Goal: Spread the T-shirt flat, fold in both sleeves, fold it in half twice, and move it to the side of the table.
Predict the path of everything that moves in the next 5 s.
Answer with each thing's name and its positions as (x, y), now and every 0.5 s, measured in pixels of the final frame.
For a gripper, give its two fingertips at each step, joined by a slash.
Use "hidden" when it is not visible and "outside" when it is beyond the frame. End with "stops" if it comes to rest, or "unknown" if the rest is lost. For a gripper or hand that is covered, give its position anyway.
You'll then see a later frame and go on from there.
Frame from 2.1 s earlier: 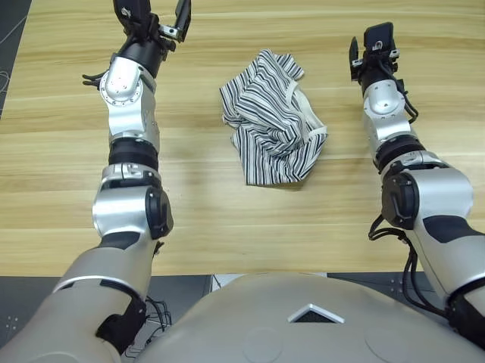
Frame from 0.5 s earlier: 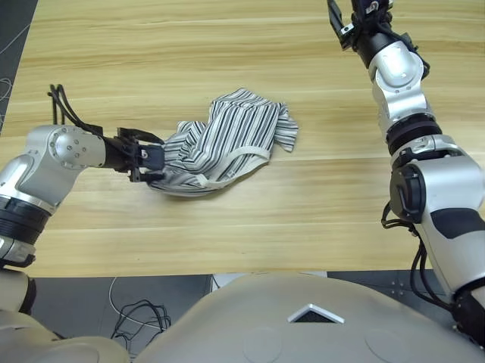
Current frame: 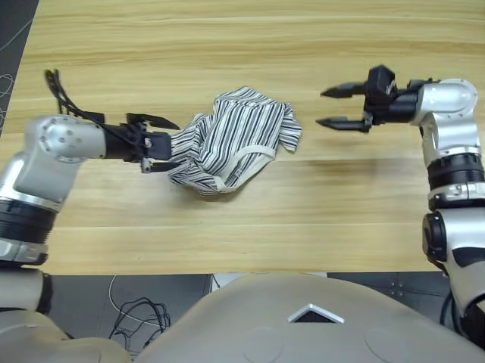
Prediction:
black and white striped T-shirt: (230, 141) (230, 142) (230, 142) (230, 142) (230, 142) (230, 141) (232, 130) (246, 79) (242, 78) (224, 36) (214, 26)
left gripper: (180, 129)/(182, 164) (183, 169)/(183, 204) (185, 175)/(183, 216) (185, 165)/(186, 204) (185, 162)/(187, 192) (184, 172)/(184, 182) (175, 148)/(174, 153) (124, 14)/(124, 18) (130, 0)/(130, 3) outside outside
right gripper: (321, 95)/(316, 121) (298, 141)/(299, 165) (285, 137)/(288, 168) (278, 125)/(281, 153) (271, 119)/(275, 144) (269, 135)/(273, 145) (279, 123)/(282, 128) (327, 44)/(325, 51) (319, 21)/(317, 27) outside outside

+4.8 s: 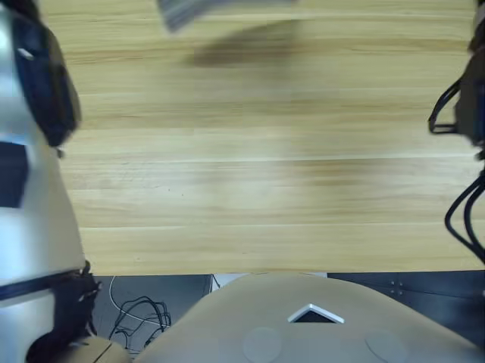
black and white striped T-shirt: (205, 4) (228, 66) (247, 127) (247, 102) (248, 119) (250, 136) (252, 156) (252, 179) (252, 179) (253, 180) (258, 182)
left gripper: outside (158, 73)/(156, 80) (186, 147)/(184, 152) (177, 32)/(176, 39) (180, 96)/(179, 103) (184, 160)/(182, 167) (188, 220)/(185, 227) (191, 250)/(185, 264) (195, 230)/(186, 249) (222, 197)/(213, 217) (204, 175)/(199, 195)
right gripper: outside (312, 83)/(308, 92) (321, 145)/(319, 154) (307, 57)/(304, 64) (314, 99)/(312, 107) (322, 140)/(321, 149) (327, 183)/(327, 193) (324, 224)/(325, 236) (319, 219)/(325, 233) (328, 192)/(335, 204) (341, 200)/(348, 212)

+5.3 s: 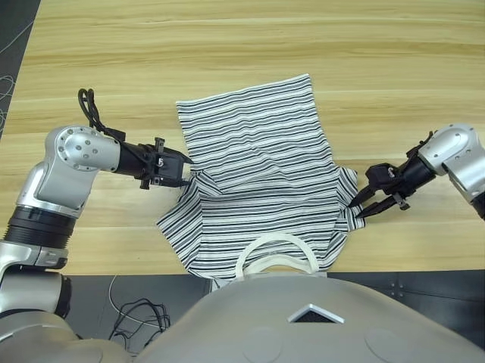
black and white striped T-shirt: (261, 184) (263, 184) (263, 183) (263, 180) (265, 170) (269, 166) (272, 164) (269, 162) (257, 155) stops
left gripper: (194, 163)/(191, 182) (192, 157)/(191, 178) (194, 157)/(192, 177) (200, 156)/(196, 176) (207, 155)/(204, 176) (205, 127)/(206, 151) (206, 100)/(210, 123) (207, 81)/(211, 96) (188, 67)/(192, 82) (159, 127)/(166, 145) (143, 182)/(153, 204)
right gripper: (349, 206)/(355, 217) (354, 198)/(359, 209) (330, 188)/(337, 200) (271, 137)/(274, 151) (256, 111)/(254, 122) (255, 97)/(254, 112) (256, 74)/(255, 92) (264, 16)/(259, 34) (251, 24)/(248, 46) (257, 22)/(253, 47) (264, 21)/(259, 45)

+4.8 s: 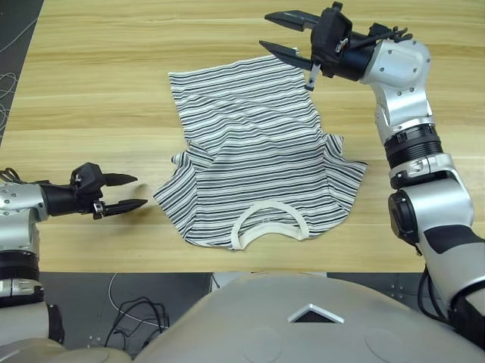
black and white striped T-shirt: (255, 154) (255, 154) (255, 154) (255, 154) (254, 154) (257, 153) (262, 149) stops
left gripper: (138, 179)/(148, 201) (154, 188)/(163, 209) (162, 199)/(169, 212) (164, 206)/(168, 210) (164, 204)/(168, 208) (187, 193)/(192, 198) (225, 186)/(228, 194) (203, 150)/(211, 158) (118, 52)/(145, 60) (67, 0)/(104, 2) (77, 0)/(111, 8)
right gripper: (264, 17)/(259, 42) (263, 30)/(259, 53) (262, 41)/(258, 63) (261, 46)/(257, 68) (257, 52)/(254, 73) (254, 59)/(251, 80) (253, 64)/(250, 85) (279, 84)/(276, 102) (336, 123)/(333, 138) (363, 152)/(359, 163) (360, 158)/(355, 167)

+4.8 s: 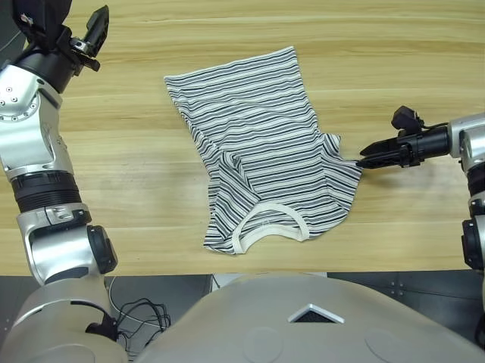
left gripper: (72, 0)/(108, 5) (82, 0)/(114, 11) (89, 0)/(123, 12) (93, 1)/(125, 14) (96, 2)/(127, 16) (111, 27)/(138, 47) (169, 141)/(180, 176) (196, 202)/(183, 238) (208, 206)/(195, 234) (219, 209)/(207, 231) (227, 213)/(217, 227)
right gripper: (360, 154)/(355, 164) (361, 163)/(355, 169) (353, 155)/(349, 162) (332, 166)/(330, 174) (311, 177)/(311, 186) (306, 175)/(307, 186) (349, 141)/(352, 160) (336, 182)/(349, 204) (326, 191)/(336, 205) (317, 201)/(324, 207) (311, 206)/(316, 208)

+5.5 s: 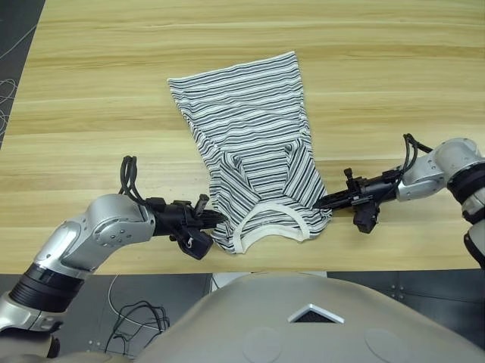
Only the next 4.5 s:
black and white striped T-shirt: (255, 150) (251, 149) (255, 169) (257, 163) (255, 145) (255, 143) (248, 135) stops
left gripper: (228, 218)/(224, 223) (225, 213)/(220, 218) (208, 221)/(203, 228) (198, 180)/(194, 189) (197, 133)/(195, 143) (199, 121)/(198, 130) (193, 111)/(193, 116) (186, 96)/(185, 101) (171, 83)/(184, 91) (212, 96)/(221, 115)
right gripper: (312, 206)/(317, 208) (312, 193)/(317, 200) (328, 181)/(336, 194) (334, 152)/(338, 166) (322, 121)/(322, 134) (308, 112)/(308, 121) (301, 100)/(299, 105) (306, 98)/(301, 103) (314, 89)/(302, 96) (303, 62)/(291, 81)

